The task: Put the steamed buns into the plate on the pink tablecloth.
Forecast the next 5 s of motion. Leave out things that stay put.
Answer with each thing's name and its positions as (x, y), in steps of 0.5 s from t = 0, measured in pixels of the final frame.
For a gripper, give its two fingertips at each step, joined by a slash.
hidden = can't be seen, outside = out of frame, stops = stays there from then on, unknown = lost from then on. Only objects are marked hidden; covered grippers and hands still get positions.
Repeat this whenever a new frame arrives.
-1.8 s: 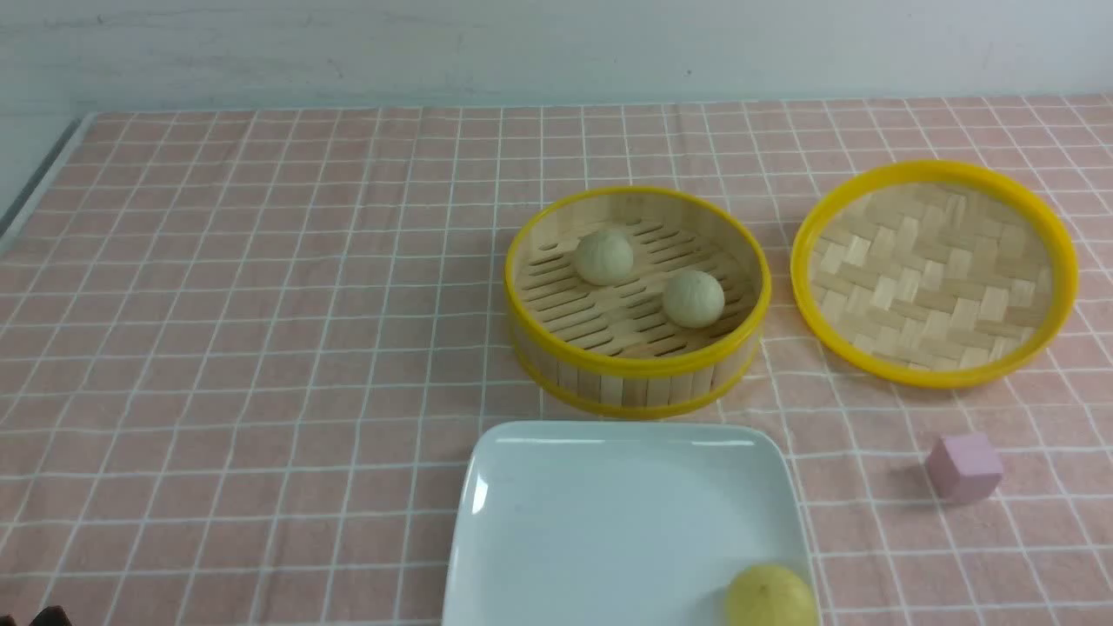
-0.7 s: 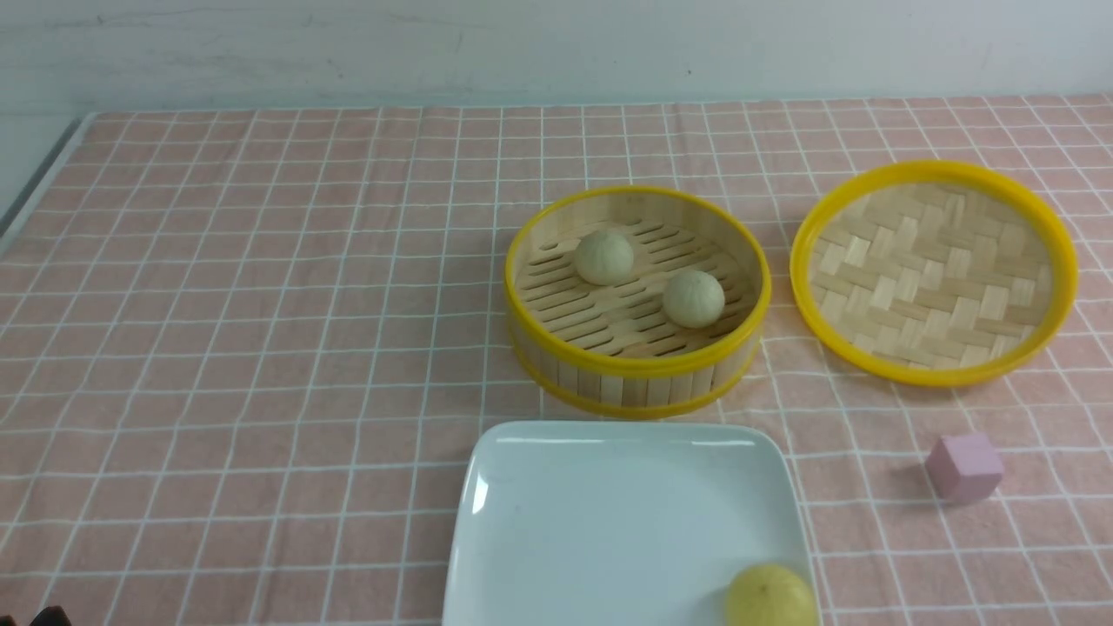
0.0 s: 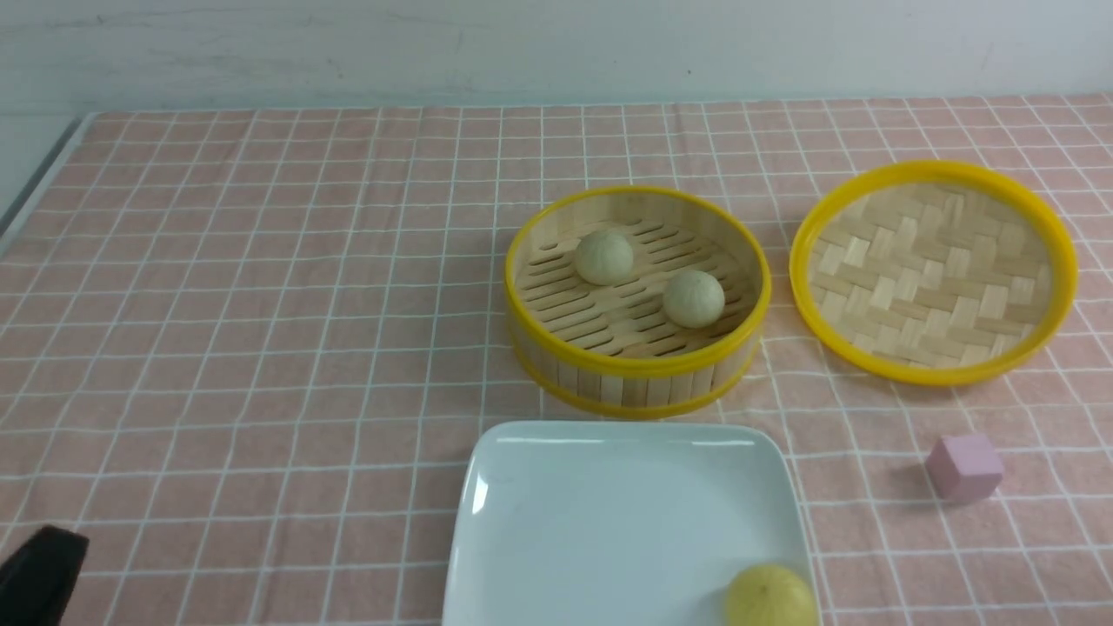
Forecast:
pale steamed bun: (694, 297) (694, 297) (694, 297) (694, 297) (694, 297) (702, 297) (720, 435) (719, 514) (729, 522) stops
robot's left gripper: (48, 577)/(62, 552) outside (51, 498)/(51, 497) (153, 513)/(154, 513) (154, 492)/(196, 475) (157, 496)/(203, 476) (156, 495)/(202, 475) (154, 478)/(199, 458) (162, 453)/(197, 439) (412, 339)/(413, 339) (579, 217)/(624, 210)
robot's right gripper: outside outside outside (894, 439)/(909, 440) (701, 257)/(740, 259) (687, 292)/(696, 290) (721, 325)/(725, 323) (693, 509)/(713, 498) (853, 358)/(883, 344) outside outside

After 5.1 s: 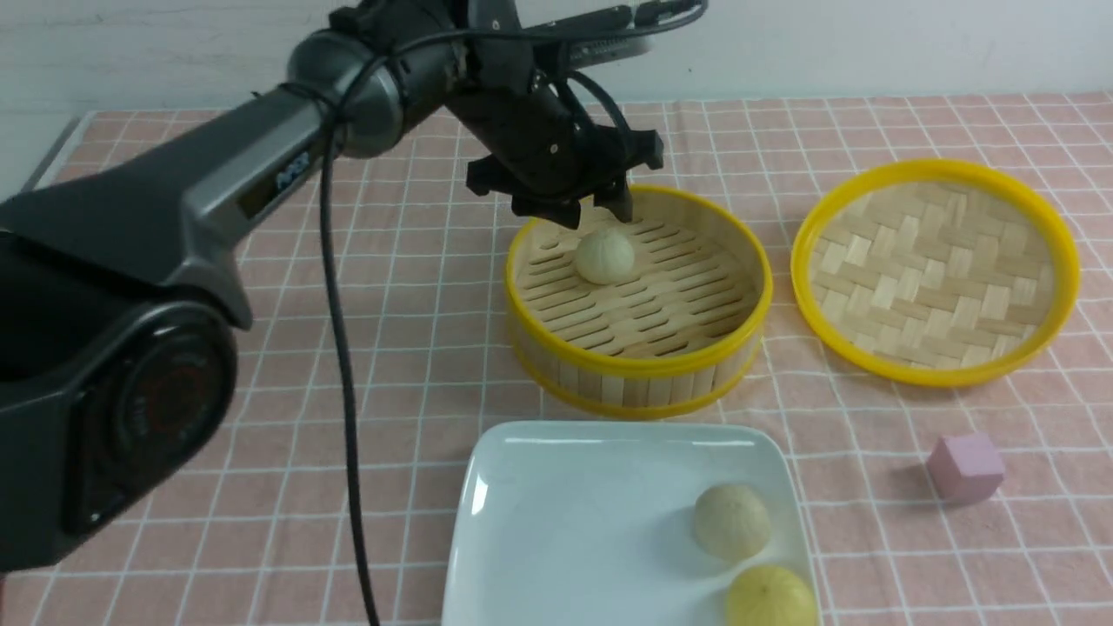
pale steamed bun: (605, 256) (603, 259) (525, 80) (552, 394) (566, 526) stops
robot's left gripper: (587, 219)/(635, 212) (607, 267)/(615, 267) (528, 85)/(532, 85) (566, 478)/(570, 479) (541, 511)/(587, 519) (518, 473)/(584, 487) (529, 480)/(535, 482) (522, 483)/(523, 483) (520, 451)/(521, 451) (409, 319)/(411, 320) (247, 472)/(249, 472)

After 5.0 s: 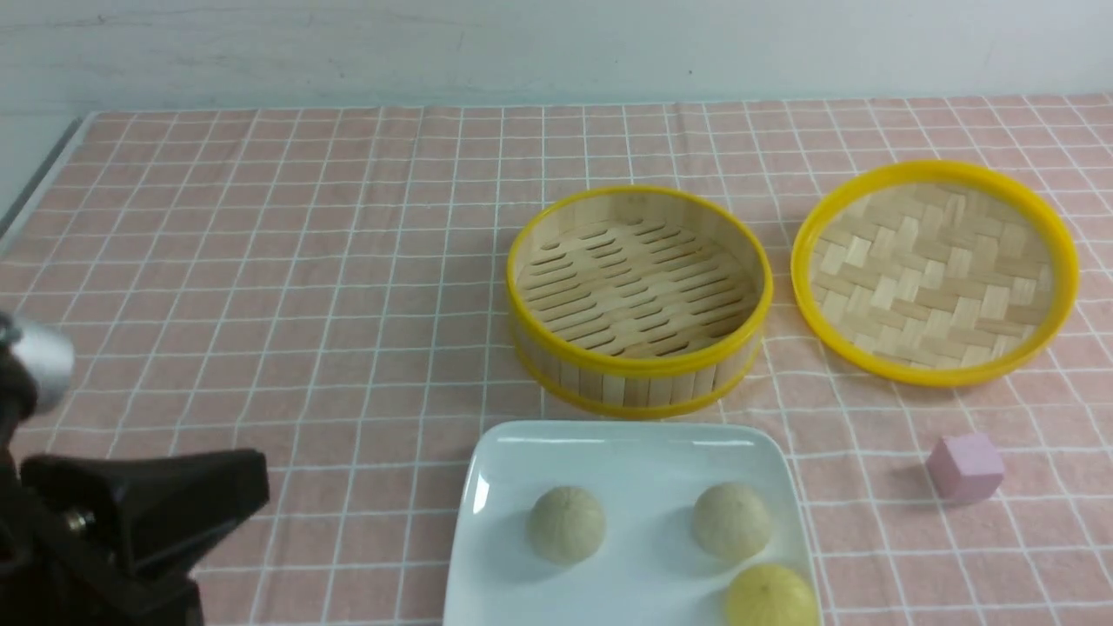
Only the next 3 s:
robot's left gripper: (247, 472)/(249, 472) (304, 528)/(307, 529) (267, 558)/(274, 561) (37, 607)/(49, 606) outside stops

